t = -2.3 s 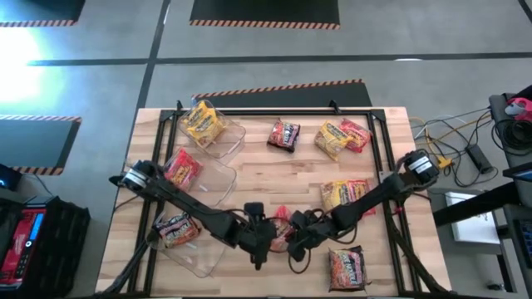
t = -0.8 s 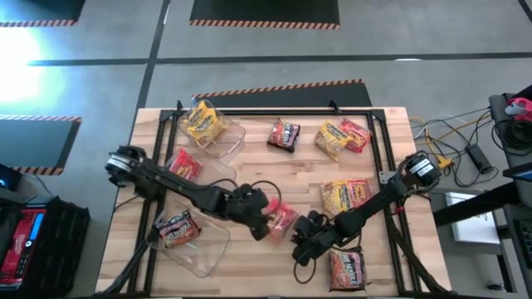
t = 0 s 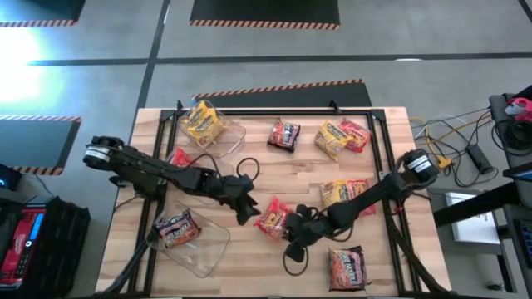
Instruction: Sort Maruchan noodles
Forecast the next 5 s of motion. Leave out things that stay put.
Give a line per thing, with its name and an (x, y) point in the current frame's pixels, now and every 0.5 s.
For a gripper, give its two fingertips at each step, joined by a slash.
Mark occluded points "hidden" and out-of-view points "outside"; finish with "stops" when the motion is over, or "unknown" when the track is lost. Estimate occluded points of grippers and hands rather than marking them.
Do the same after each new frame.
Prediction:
red noodle packet: (275, 219) (274, 219) (275, 220) (275, 220) (274, 220) (272, 219) (270, 219) (269, 218) (268, 218) stops
robot's right gripper: (282, 237)/(283, 234) (287, 220)/(288, 217) (288, 226)/(289, 224) (289, 226)/(290, 224) (290, 226)/(291, 223) (291, 225)/(292, 222) (292, 225)/(293, 222) (288, 225)/(289, 222) (279, 223)/(280, 220) stops

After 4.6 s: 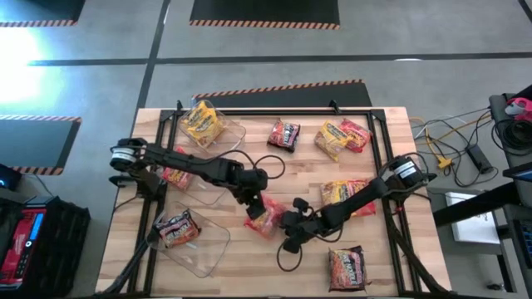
robot's left gripper: (254, 203)/(259, 211) (253, 200)/(258, 208) (251, 197)/(256, 206) (254, 197)/(260, 205) (255, 201)/(261, 208) (256, 202)/(262, 209) (261, 208)/(266, 215) (263, 208)/(269, 215) (258, 205)/(265, 211) (262, 208)/(268, 213) (265, 209)/(272, 214)
robot's right gripper: (280, 225)/(281, 222) (275, 223)/(276, 220) (270, 221)/(271, 218) (275, 222)/(275, 220) (278, 224)/(279, 221) (279, 224)/(279, 221) (280, 223)/(280, 220) (281, 223)/(282, 220) stops

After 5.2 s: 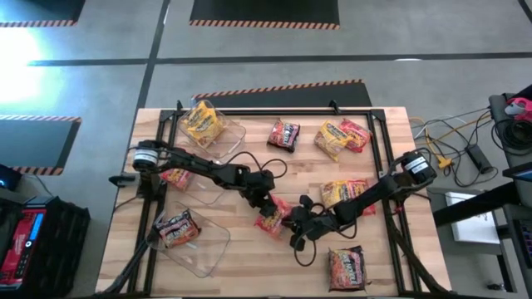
red noodle packet: (274, 215) (275, 217) (276, 219) (274, 219) (274, 220) (274, 218) (275, 218) (257, 207) (226, 188) (194, 170) (187, 169)
robot's left gripper: (267, 211)/(273, 216) (268, 212)/(272, 216) (269, 212)/(273, 216) (274, 211)/(278, 216) (269, 212)/(275, 220) (272, 211)/(277, 218) (273, 212)/(276, 216) (277, 205)/(279, 209) (258, 178)/(261, 184) (208, 156)/(213, 162) (191, 168)/(197, 172)
robot's right gripper: (284, 222)/(285, 219) (284, 222)/(285, 220) (289, 223)/(290, 221) (287, 227)/(288, 224) (286, 224)/(287, 222) (286, 224)/(287, 221) (290, 224)/(290, 221) (298, 212)/(299, 209) (301, 194)/(301, 191) (300, 189)/(301, 186) (299, 189)/(300, 186)

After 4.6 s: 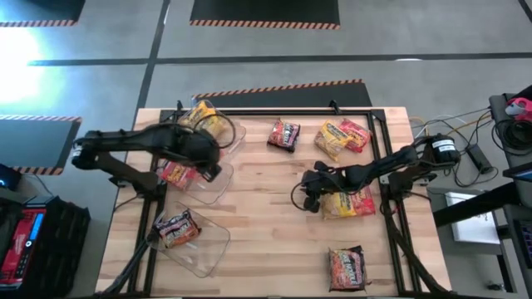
robot's left gripper: (201, 157)/(207, 162) (189, 169)/(195, 173) (188, 175)/(193, 179) (183, 167)/(189, 172) (176, 158)/(187, 168) (171, 154)/(182, 163) (212, 152)/(222, 161) (251, 175)/(258, 186) (264, 182)/(271, 194) (270, 187)/(275, 199) (269, 187)/(275, 199)

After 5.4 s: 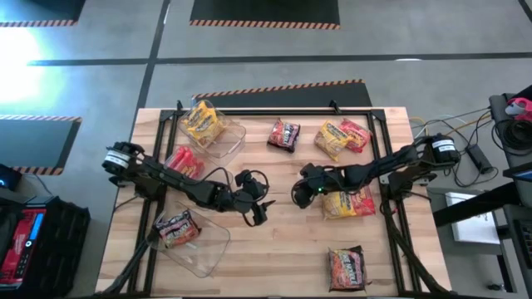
robot's left gripper: (270, 188)/(275, 200) (270, 193)/(275, 206) (280, 197)/(284, 210) (295, 194)/(299, 207) (308, 194)/(311, 207) (311, 193)/(314, 205) (315, 197)/(318, 209) stops
robot's right gripper: (293, 188)/(294, 186) (295, 204)/(296, 203) (314, 207)/(315, 206) (324, 210)/(326, 209) (343, 207)/(345, 207) (354, 208)/(356, 208) (356, 205)/(358, 204) (353, 203)/(359, 200) (342, 204)/(349, 201) (334, 202)/(340, 199) (332, 201)/(338, 197)

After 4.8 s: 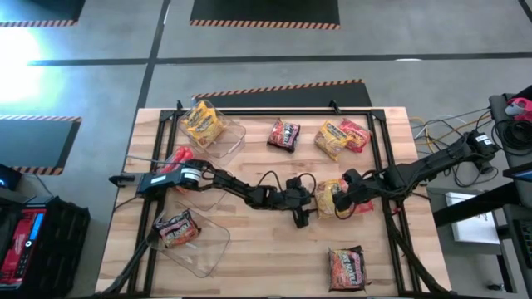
yellow noodle packet: (331, 199) (330, 199) (329, 198) (327, 198) (324, 196) (316, 196) (313, 195) (312, 197) (308, 183) (287, 159) (281, 164)
robot's left gripper: (314, 197)/(317, 209) (314, 196)/(317, 207) (314, 195)/(317, 206) (309, 192)/(311, 204) (310, 183)/(312, 195) (308, 192)/(308, 203) (309, 192)/(309, 203) (308, 194)/(308, 200) (305, 179)/(306, 185) (284, 158)/(285, 163) (273, 155)/(273, 161)
robot's right gripper: (333, 201)/(339, 198) (332, 200)/(338, 197) (334, 199)/(338, 197) (334, 199)/(337, 197) (333, 200)/(336, 198) (326, 200)/(328, 197) (320, 199)/(322, 195) (321, 204)/(323, 200) (323, 199)/(327, 193) (314, 185)/(318, 178) (305, 181)/(306, 171)

